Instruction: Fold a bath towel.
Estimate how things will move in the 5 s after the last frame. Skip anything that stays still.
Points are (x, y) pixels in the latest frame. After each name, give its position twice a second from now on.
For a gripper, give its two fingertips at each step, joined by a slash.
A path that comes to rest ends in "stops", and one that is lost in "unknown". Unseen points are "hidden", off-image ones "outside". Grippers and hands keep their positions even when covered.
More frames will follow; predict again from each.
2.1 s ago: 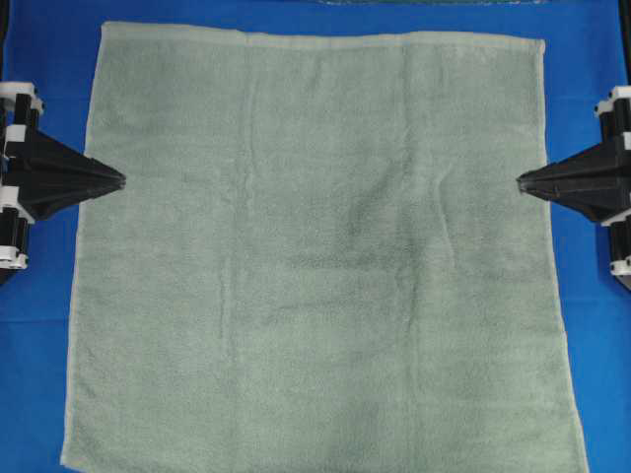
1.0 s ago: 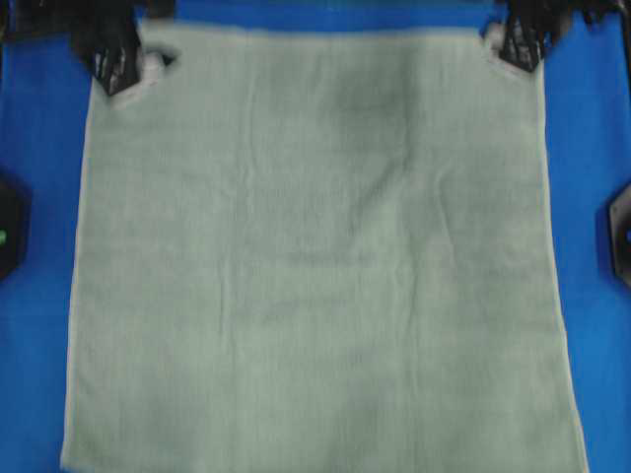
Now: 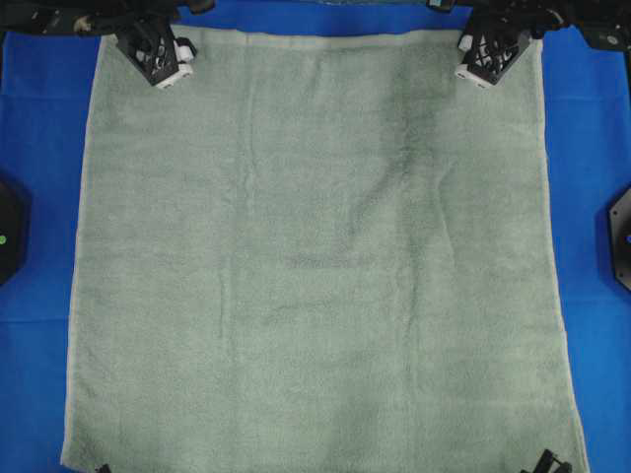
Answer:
pale green bath towel: (319, 256) (319, 256) (319, 250) (320, 314) (317, 350) (317, 354) (317, 359) stops
robot's left gripper: (181, 11)/(200, 51) (173, 37)/(176, 45) (149, 11)/(153, 21) (146, 235)/(147, 245) (136, 430)/(136, 441) outside outside (173, 432)/outside (168, 252)/(170, 321) (152, 222)/(160, 280) (154, 239)/(159, 269)
robot's right gripper: (456, 50)/(470, 18) (465, 43)/(474, 24) (481, 28)/(493, 7) (482, 237)/(488, 214) (520, 423)/(522, 398) outside outside/(512, 471) (521, 470)/(532, 400) (530, 287)/(557, 231) (512, 273)/(536, 224) (508, 268)/(517, 247)

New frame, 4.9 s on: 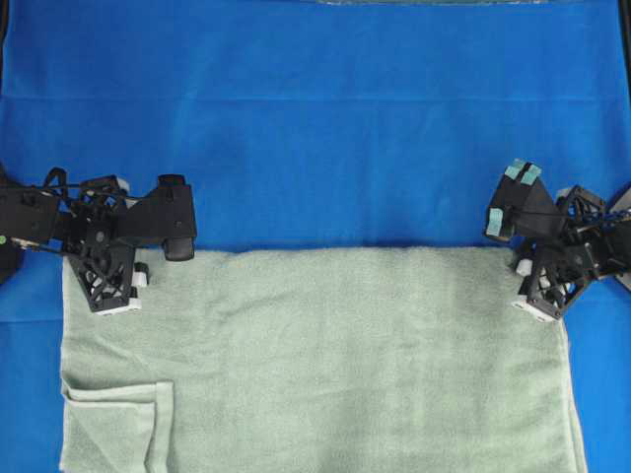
pale green bath towel: (317, 363) (317, 362) (321, 305) (333, 228) (370, 202) (357, 232) (332, 263) (327, 255) (322, 251) stops
robot's left gripper: (156, 237)/(161, 271) (145, 242)/(147, 254) (112, 224)/(115, 239) (115, 320)/(115, 338) (177, 436)/(176, 458) (205, 447)/(207, 470) (137, 279)/(144, 291) (124, 258)/(139, 282) (90, 217)/(117, 274) (75, 187)/(100, 243) (89, 192)/(113, 248)
robot's right gripper: (506, 272)/(520, 242) (502, 261)/(512, 239) (522, 217)/(531, 189) (521, 46)/(543, 16) outside (622, 50)/outside (443, 53)/(461, 30) (405, 43)/(426, 11) (436, 69)/(480, 17) (478, 116)/(522, 71) (473, 133)/(513, 96)

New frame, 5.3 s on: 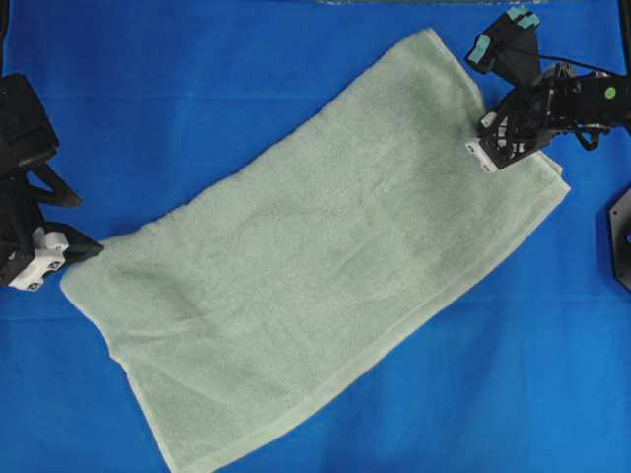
pale green bath towel: (319, 251) (319, 252) (279, 276) (257, 289) stops
robot's left gripper: (89, 192)/(113, 248) (89, 193)/(113, 249) (98, 194)/(119, 251) (100, 195)/(117, 255) (100, 195)/(117, 255) (101, 195)/(115, 259) (117, 293)/(72, 351) (152, 351)/(102, 393) (191, 389)/(143, 427) (165, 386)/(154, 395) (165, 369)/(153, 380)
robot's right gripper: (480, 131)/(505, 109) (482, 131)/(501, 115) (369, 214)/(386, 192) (266, 283)/(282, 259) (264, 289)/(282, 263) (265, 303)/(300, 245) (346, 258)/(382, 202) (374, 227)/(413, 175) (388, 222)/(426, 170) (391, 224)/(430, 172) (393, 237)/(429, 184)

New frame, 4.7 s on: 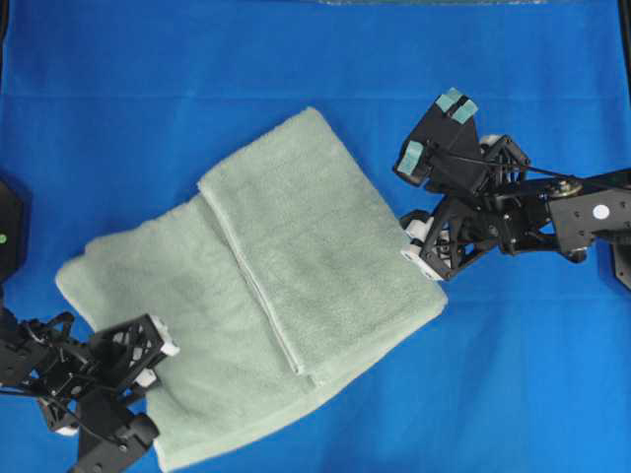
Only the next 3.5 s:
pale green bath towel: (251, 289) (254, 291) (307, 254) (313, 241) (320, 242) stops
robot's left gripper: (160, 378)/(149, 387) (173, 353)/(161, 364) (330, 241)/(316, 248) (411, 224)/(398, 229) (425, 223)/(416, 237) (419, 179)/(404, 248) (366, 167)/(352, 257) (170, 136)/(152, 240)
robot's right gripper: (392, 227)/(429, 175) (405, 249)/(439, 194) (473, 244)/(508, 190) (502, 228)/(537, 174) (500, 225)/(537, 172) (499, 225)/(535, 172) (469, 224)/(499, 162) (466, 207)/(487, 128)

